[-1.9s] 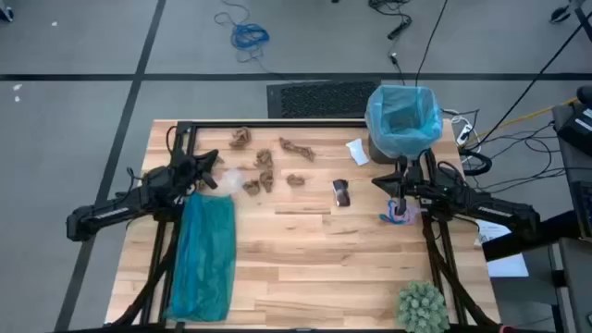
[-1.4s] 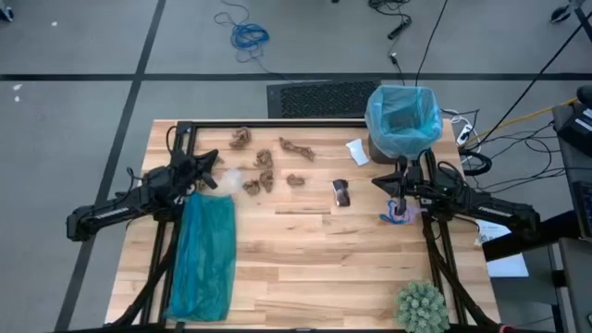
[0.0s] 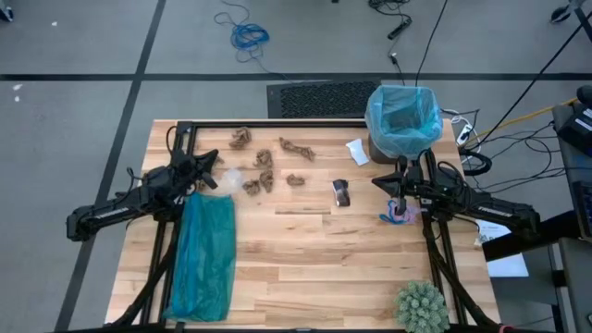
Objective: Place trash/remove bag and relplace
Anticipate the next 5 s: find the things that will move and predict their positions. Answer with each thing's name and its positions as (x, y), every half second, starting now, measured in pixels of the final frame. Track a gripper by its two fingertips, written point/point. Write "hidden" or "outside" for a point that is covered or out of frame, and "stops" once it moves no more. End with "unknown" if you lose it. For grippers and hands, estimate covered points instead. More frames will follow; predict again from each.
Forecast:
pink and blue wrapper: (399, 213) (399, 213) (399, 213) (399, 213) (399, 213) (399, 213) (397, 216) (396, 219) (356, 168) hidden hidden
robot's right gripper: (371, 180)/(371, 180) (371, 180)/(371, 180) (381, 172)/(381, 172) (390, 170)/(390, 170) (396, 194)/(396, 194) (400, 206)/(404, 197) (393, 212)/(400, 200) (391, 219)/(394, 215) (332, 187)/(332, 187) (388, 97)/(388, 97) (403, 99)/(403, 99)

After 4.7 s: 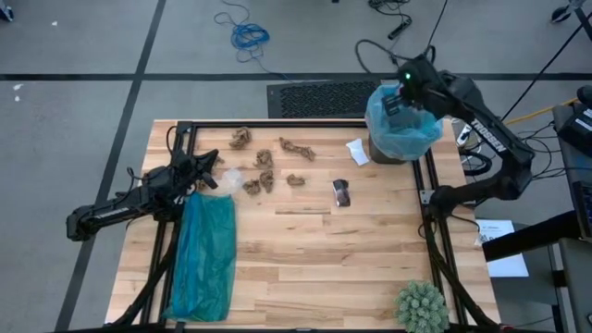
black and silver wrapper: (341, 192) (341, 192) (341, 192) (341, 192) (341, 192) hidden (347, 192) (334, 195) (325, 196) hidden hidden
robot's right gripper: (405, 91)/(405, 91) (397, 109)/(398, 109) (392, 117)/(400, 114) (372, 125)/(378, 116) (346, 183)/(347, 171) (334, 198)/(344, 190) (331, 194)/(343, 191) (329, 194)/(330, 194) (322, 180)/(322, 180) (320, 208)/(326, 192) (319, 210)/(324, 194)

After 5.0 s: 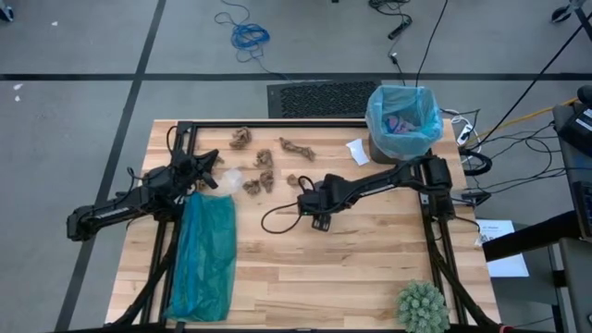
black and silver wrapper: hidden hidden hidden (368, 86) (381, 83) (376, 89) (349, 114) (335, 142) hidden (391, 96) (404, 121)
robot's right gripper: (319, 210)/(324, 194) (310, 193)/(310, 193) (342, 114)/(342, 114) (389, 74)/(389, 74) (402, 72)/(402, 72) (388, 79)/(388, 79) (353, 111)/(353, 111) (347, 137)/(347, 137) (369, 96)/(369, 96) (401, 85)/(401, 85) (399, 125)/(402, 124)

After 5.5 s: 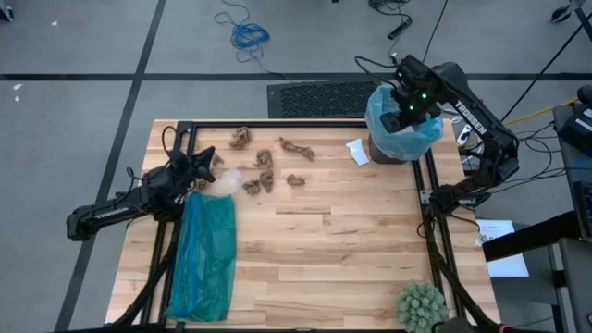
robot's left gripper: (216, 148)/(216, 148) (209, 140)/(209, 140) (201, 135)/(201, 135) (202, 136)/(202, 136) stops
robot's right gripper: (389, 133)/(401, 128) (374, 109)/(380, 103) (332, 139)/(335, 132) (343, 164)/(348, 155) (346, 162)/(350, 153) (353, 161)/(357, 156) (341, 157)/(341, 157) (333, 144)/(334, 143) (338, 162)/(346, 153) (336, 155)/(341, 151) (340, 156)/(345, 152)

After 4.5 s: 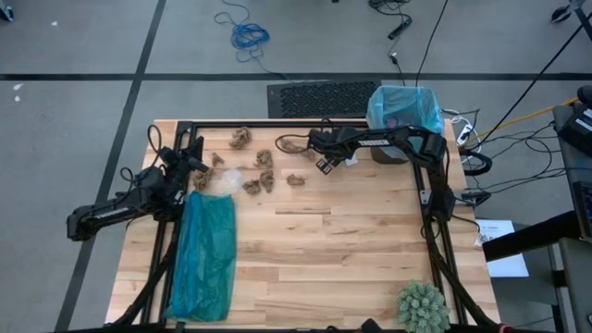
pink and blue wrapper: (398, 125) (398, 125) (398, 125) hidden (398, 125) hidden hidden hidden hidden hidden (354, 140)
black and silver wrapper: hidden hidden hidden hidden (401, 131) (387, 136) (369, 142) (358, 145) stops
white paper scrap: (348, 154) (348, 155) (348, 156) (335, 111) hidden hidden hidden hidden hidden hidden hidden
trash bin with blue liner: (404, 124) (404, 124) (404, 124) (404, 124) (404, 124) (390, 128) (372, 134) (361, 137) stops
robot's left gripper: (205, 138)/(205, 138) (205, 138)/(205, 138) (205, 138)/(205, 138) (204, 137)/(204, 137) (199, 133)/(199, 133) (195, 129)/(195, 129) (195, 121)/(195, 121) (220, 124)/(220, 124) (253, 131)/(253, 131) (276, 132)/(276, 132) (283, 143)/(285, 149)
robot's right gripper: (336, 155)/(341, 151) (340, 156)/(345, 152) (334, 156)/(334, 156) (332, 119)/(332, 119) (399, 99)/(399, 99) (380, 128)/(380, 128) (340, 135)/(340, 135) (339, 136)/(343, 135) (350, 116)/(357, 112) (361, 100)/(366, 95) (361, 100)/(366, 95)

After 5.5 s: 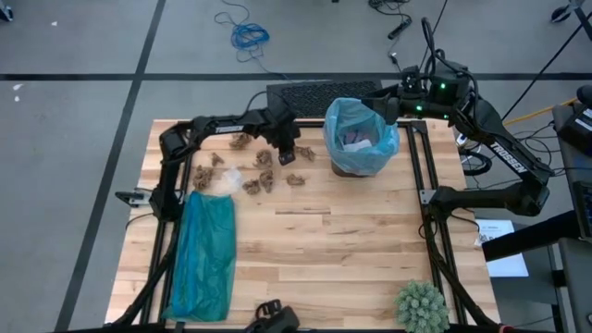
long crumpled brown paper: (290, 145) (293, 140) (308, 95) (331, 116) (352, 139) hidden hidden hidden hidden hidden hidden
robot's left gripper: (290, 146)/(293, 153) (289, 146)/(289, 147) (309, 101)/(309, 101) (349, 112)/(349, 113) (356, 109)/(358, 116) (298, 99)/(303, 106) (297, 132)/(297, 132) (301, 139)/(304, 145) (301, 145)/(306, 154) (304, 146)/(305, 147) (301, 133)/(301, 133)
robot's right gripper: (361, 100)/(366, 95) (361, 98)/(367, 94) (361, 95)/(367, 90) (362, 84)/(367, 77) stops

